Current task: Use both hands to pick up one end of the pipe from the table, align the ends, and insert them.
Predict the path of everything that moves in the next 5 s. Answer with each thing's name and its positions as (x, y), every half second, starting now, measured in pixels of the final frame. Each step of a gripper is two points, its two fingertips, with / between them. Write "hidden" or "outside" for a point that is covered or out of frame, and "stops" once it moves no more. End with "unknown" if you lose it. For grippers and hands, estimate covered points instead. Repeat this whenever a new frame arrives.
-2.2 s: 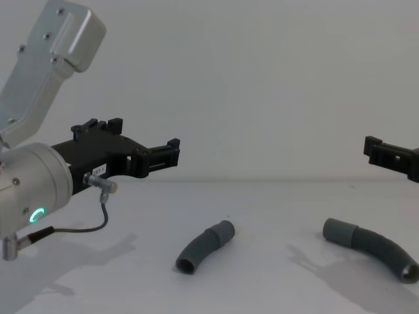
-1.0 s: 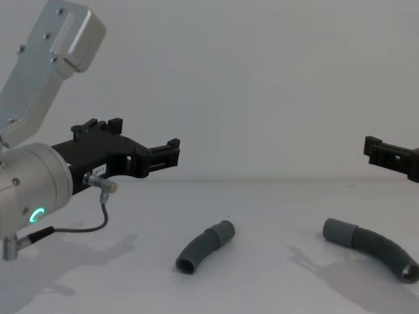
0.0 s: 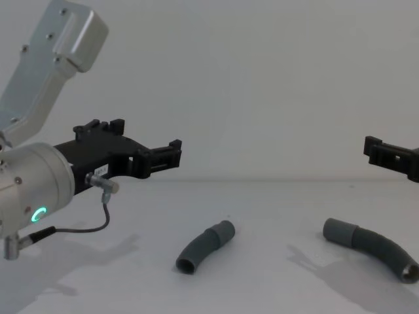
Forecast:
left gripper: (177, 153)/(118, 130) (200, 178)/(145, 153) (219, 200)/(169, 177) (233, 212)/(184, 194) (238, 220)/(190, 203) (240, 227)/(192, 210) (241, 234)/(194, 217) (236, 235)/(200, 222) (228, 235)/(206, 225) stops
right gripper: (370, 148)/(418, 131) (370, 148)/(418, 131) (370, 148)/(418, 131) (370, 148)/(418, 131) (370, 148)/(418, 131) (370, 148)/(418, 131) (370, 148)/(418, 131) (370, 148)/(418, 131) (370, 148)/(418, 131) (370, 163)/(418, 144) (371, 188)/(416, 166)

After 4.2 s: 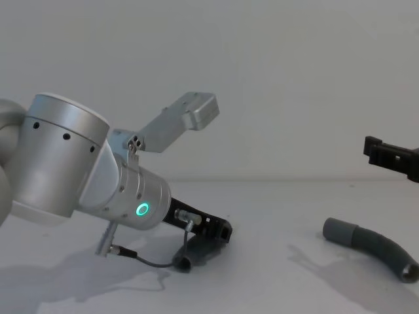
gray hose with white connector: (203, 244) (203, 244) (203, 244) (203, 244) (203, 244) (203, 244) (203, 244) (203, 244) (203, 244) (203, 244) (198, 229)
gray hose with gray socket: (372, 246) (372, 246) (372, 246) (372, 246) (372, 246) (372, 246) (372, 246) (372, 246) (368, 248) (367, 248) (366, 239)
left gripper: (225, 235)/(209, 227) (225, 235)/(209, 227) (225, 235)/(209, 227) (225, 235)/(209, 227) (225, 235)/(209, 227) (225, 235)/(209, 227) (225, 235)/(209, 227) (225, 235)/(209, 227) (225, 235)/(209, 227) (225, 235)/(209, 227) (220, 221)/(205, 213)
right gripper: (370, 148)/(418, 131) (370, 173)/(417, 153) (371, 198)/(416, 175) (366, 216)/(409, 194) (357, 230)/(400, 210) (349, 244)/(391, 227) (346, 253)/(387, 236) (346, 253)/(384, 238) (357, 250)/(376, 241) (359, 250)/(375, 241) (357, 241)/(373, 234)

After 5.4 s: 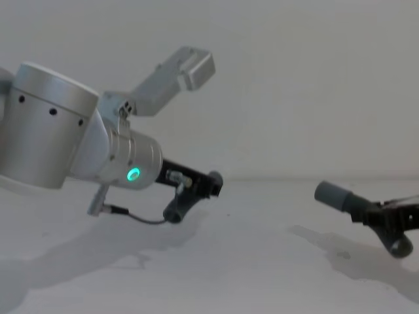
gray hose with white connector: (194, 195) (203, 163) (208, 159) (210, 161) (213, 170) (219, 177) (222, 181) (224, 183) (225, 184) (226, 185) (227, 188)
gray hose with gray socket: (365, 213) (367, 188) (366, 188) (366, 191) (365, 195) (362, 196) (359, 194) (359, 196) (362, 195) stops
left gripper: (216, 189)/(201, 181) (225, 160)/(211, 149) (233, 157)/(220, 145) (236, 162)/(225, 148) (239, 172)/(231, 157) (246, 180)/(238, 164) (249, 185)/(242, 168) (250, 187)/(243, 170) (252, 188)/(245, 171) (252, 190)/(245, 173) (253, 193)/(246, 176)
right gripper: (355, 215)/(373, 208) (355, 191)/(372, 181) (354, 194)/(369, 179) (355, 199)/(366, 181) (355, 205)/(364, 185) (352, 206)/(360, 186) (348, 204)/(356, 184) (348, 205)/(355, 185) (350, 205)/(358, 186) stops

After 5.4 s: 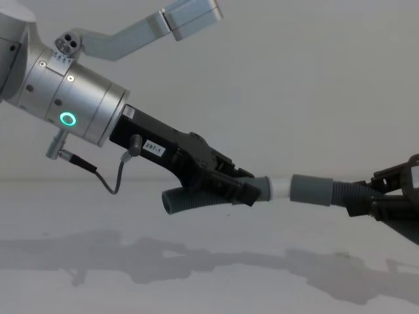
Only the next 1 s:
gray hose with gray socket: (361, 198) (356, 201) (353, 201)

